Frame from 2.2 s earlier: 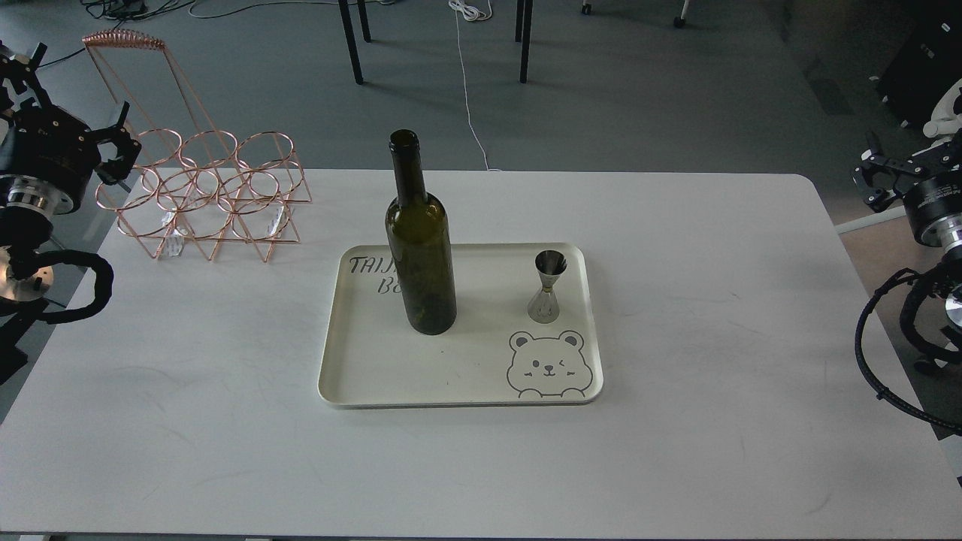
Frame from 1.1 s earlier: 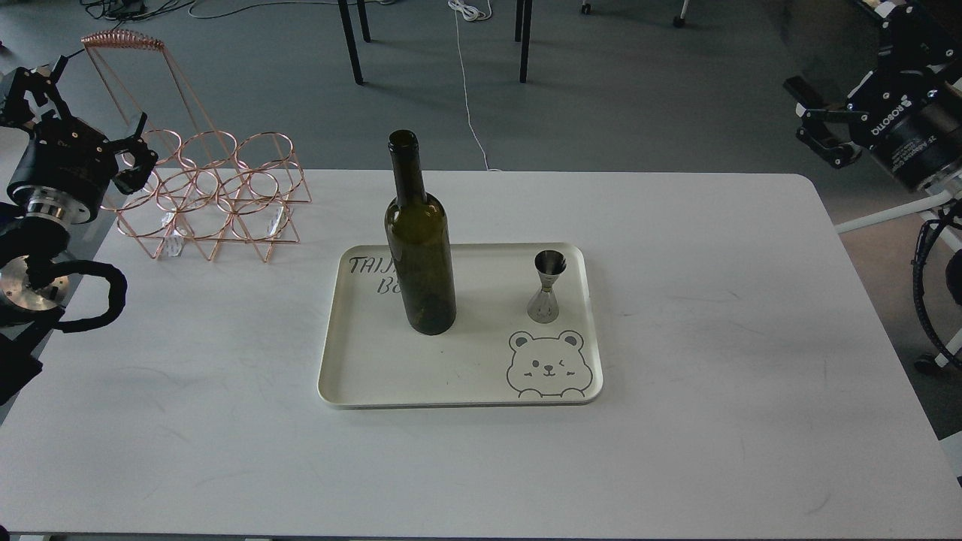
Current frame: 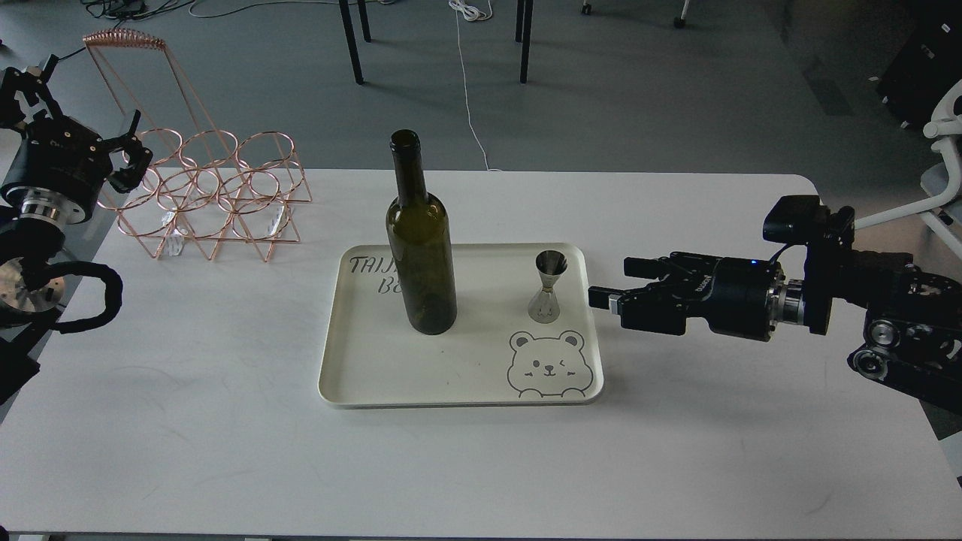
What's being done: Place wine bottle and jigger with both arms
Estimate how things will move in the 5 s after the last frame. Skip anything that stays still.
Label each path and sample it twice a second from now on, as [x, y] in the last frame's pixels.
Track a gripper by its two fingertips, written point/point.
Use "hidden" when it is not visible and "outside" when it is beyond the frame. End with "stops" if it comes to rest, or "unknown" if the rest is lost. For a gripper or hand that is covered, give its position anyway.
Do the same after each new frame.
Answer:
steel jigger: [547, 286] [547, 286] [547, 286] [547, 286] [547, 285] [543, 276] [564, 243] [656, 255] [721, 273] [721, 286] [723, 290]
robot's left gripper: [58, 67]/[136, 114] [57, 68]/[134, 115] [56, 67]/[133, 114] [57, 66]/[134, 114] [52, 59]/[130, 108] [54, 61]/[131, 110] [51, 58]/[129, 106] [54, 56]/[132, 105] [51, 55]/[129, 104] [45, 52]/[124, 102] [38, 50]/[118, 100]
robot's right gripper: [590, 299]/[623, 273] [574, 312]/[604, 282] [542, 302]/[569, 276] [529, 298]/[553, 275] [531, 292]/[545, 278] [540, 283]/[542, 281] [557, 242]/[559, 240] [676, 226]/[678, 225] [715, 276]/[718, 275] [701, 288]/[721, 283] [722, 306]/[753, 295]

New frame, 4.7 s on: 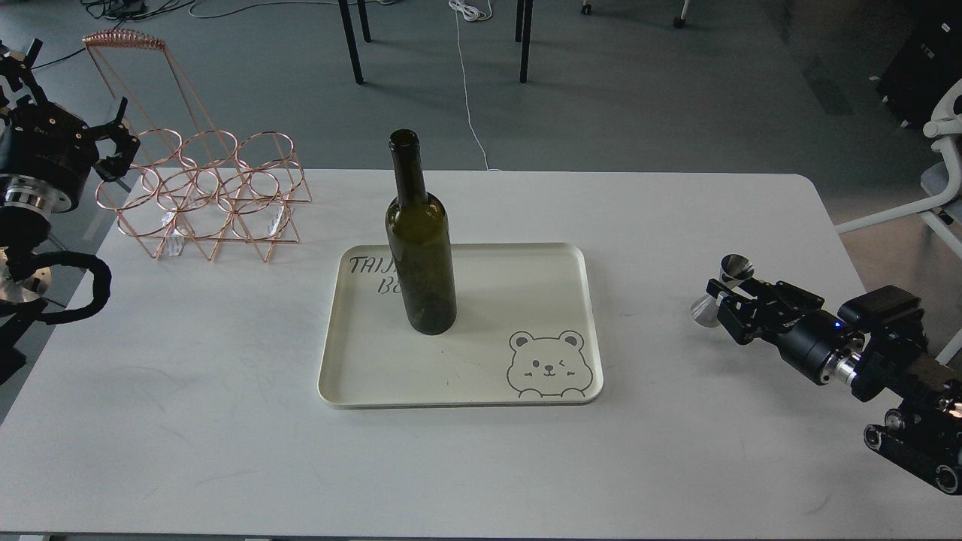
robot's left gripper: [43, 52]/[122, 101] [33, 48]/[114, 98] [19, 45]/[102, 96] outside/[80, 79] outside/[117, 79] [283, 129]/[256, 137] [397, 223]/[361, 177] [426, 198]/[393, 162] [424, 186]/[400, 162] [439, 180]/[421, 162] [435, 178]/[430, 172]
robot's right gripper: [708, 288]/[735, 280] [753, 334]/[789, 319] [769, 197]/[816, 175] outside outside/[835, 34] outside/[869, 48] outside/[879, 44] outside/[883, 45] outside/[888, 42] outside/[890, 41] outside/[891, 36]

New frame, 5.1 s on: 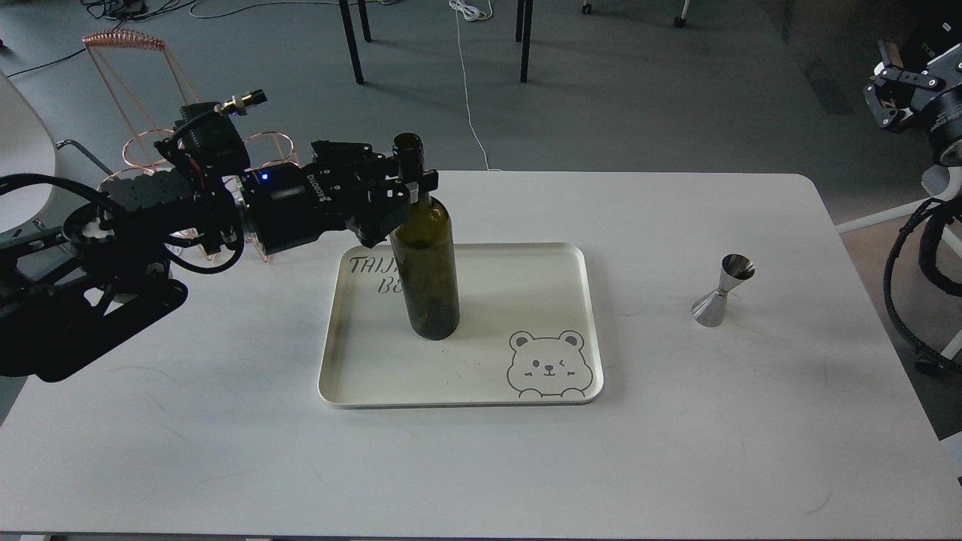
dark green wine bottle: [424, 252] [370, 171] [259, 106] [220, 99] [228, 101] [236, 102] [230, 103] [223, 101] [217, 101] [210, 106] [216, 111]
robot's left gripper: [436, 177]/[432, 172] [371, 89]/[365, 83] [248, 10]/[241, 5] outside outside outside [210, 8]/[203, 5] [207, 7]/[199, 4] outside [200, 7]/[192, 3] [206, 13]/[199, 9]

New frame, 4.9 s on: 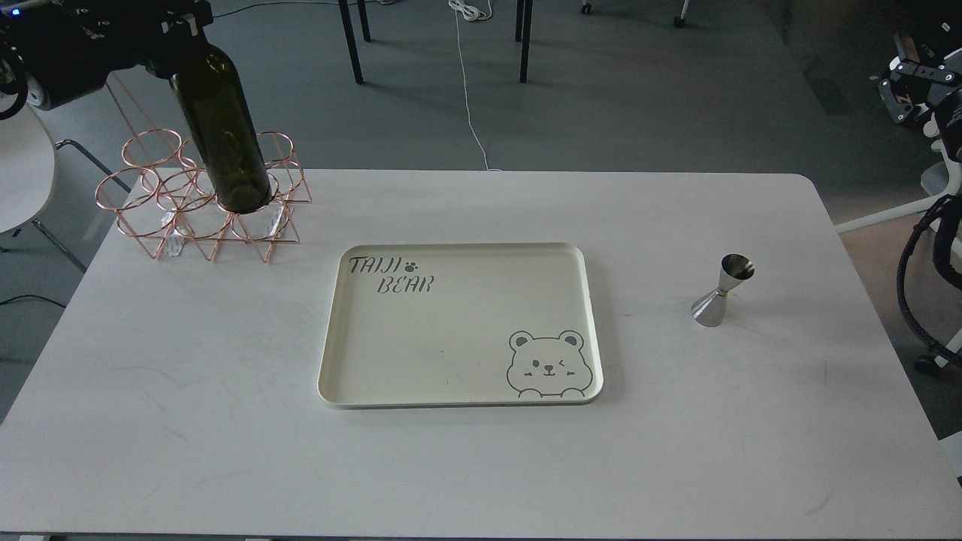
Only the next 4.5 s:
dark green wine bottle: [215, 110] [221, 121] [220, 125] [223, 129] [224, 135] [232, 157] [237, 165] stops
robot's left gripper: [206, 13]/[199, 9] [210, 32]/[202, 28] [208, 40]/[194, 34] [210, 42]/[195, 35] [213, 56]/[196, 48] [219, 60]/[189, 47] [224, 46]/[171, 27] outside outside/[53, 55] outside/[77, 144]
robot's right gripper: outside/[907, 30] outside/[907, 29] outside/[906, 31] outside/[906, 32] outside/[906, 32] outside/[906, 32] outside/[906, 33] outside/[913, 29] outside/[937, 60] outside/[896, 97]

